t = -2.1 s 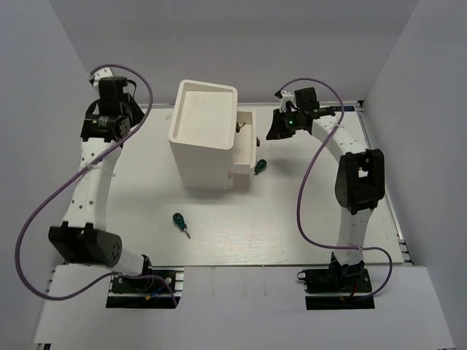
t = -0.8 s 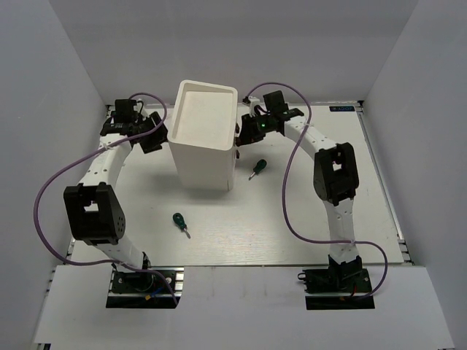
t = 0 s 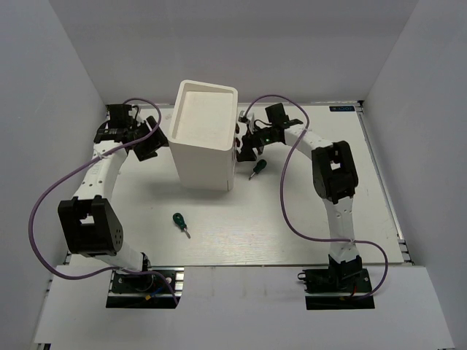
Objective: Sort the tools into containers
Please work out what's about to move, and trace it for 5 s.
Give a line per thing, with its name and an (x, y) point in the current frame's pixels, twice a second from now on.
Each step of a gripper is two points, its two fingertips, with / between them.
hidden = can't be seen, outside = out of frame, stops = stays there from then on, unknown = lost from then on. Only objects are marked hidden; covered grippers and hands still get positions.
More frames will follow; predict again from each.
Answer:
green stubby screwdriver: (181, 224) (181, 224) (181, 224) (181, 224) (181, 224) (181, 224) (181, 224) (181, 224) (181, 224) (183, 220) (205, 194)
green stubby screwdriver with orange cap: (258, 168) (258, 168) (258, 169) (260, 169) (272, 172) stops
white bottom drawer: (218, 155) (218, 155) (220, 155) (237, 156) (247, 157) stops
robot's left gripper: (157, 154)/(171, 144) (157, 156)/(171, 147) (158, 159)/(172, 149) (158, 160)/(172, 150) (157, 160)/(171, 150) (157, 160)/(171, 150) (150, 171)/(166, 161) (163, 212)/(179, 203) (167, 223)/(184, 215) (176, 224)/(184, 219) (194, 184)/(203, 184)
robot's right gripper: (238, 160)/(241, 150) (236, 160)/(240, 151) (237, 156)/(237, 156) (257, 156)/(257, 156) (268, 159)/(268, 159) (271, 162)/(280, 152) (275, 169)/(277, 154) (277, 173)/(282, 160) (281, 166)/(288, 154) (286, 165)/(294, 154) (293, 160)/(293, 160)

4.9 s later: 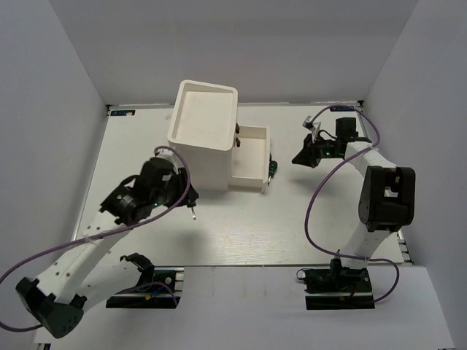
green stubby screwdriver: (191, 206) (255, 152) (253, 149) (250, 149) (247, 149) (246, 149) stops
green stubby screwdriver with orange cap: (272, 171) (272, 171) (272, 171) (272, 171) (272, 171) (272, 171) (274, 174) (278, 179) (282, 185) (279, 161) (254, 147)
robot's left gripper: (188, 196)/(197, 195) (265, 141)/(274, 145) (251, 139)/(260, 143) (257, 129)/(262, 131) (189, 145)/(201, 145) (175, 171)/(187, 170) (172, 175)/(184, 173) (174, 175)/(185, 173) (174, 174)/(186, 172) (161, 171)/(173, 167) (148, 176)/(165, 168)
robot's right gripper: (292, 161)/(292, 161) (300, 160)/(304, 157) (301, 163)/(312, 154) (296, 167)/(300, 150) (279, 175)/(272, 157) (282, 183)/(274, 169) (278, 181)/(270, 165) (277, 179)/(269, 165) (285, 187)/(281, 180) (285, 163)/(282, 155) (249, 148)/(252, 142)

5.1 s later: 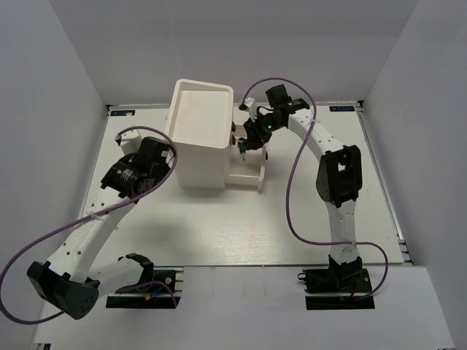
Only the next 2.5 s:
green stubby screwdriver with orange cap: (247, 144) (236, 160) (235, 163) (232, 164) hidden hidden
white bottom drawer: (246, 155) (246, 155) (246, 155) (240, 155) (229, 155) (218, 155)
robot's left gripper: (143, 176)/(159, 167) (145, 165)/(151, 160) (167, 149)/(169, 148) (173, 149)/(174, 148) stops
robot's right gripper: (247, 148)/(250, 142) (255, 149)/(257, 147) (274, 141)/(274, 141) (259, 154)/(259, 154) (244, 151)/(244, 151) (233, 151)/(233, 151)

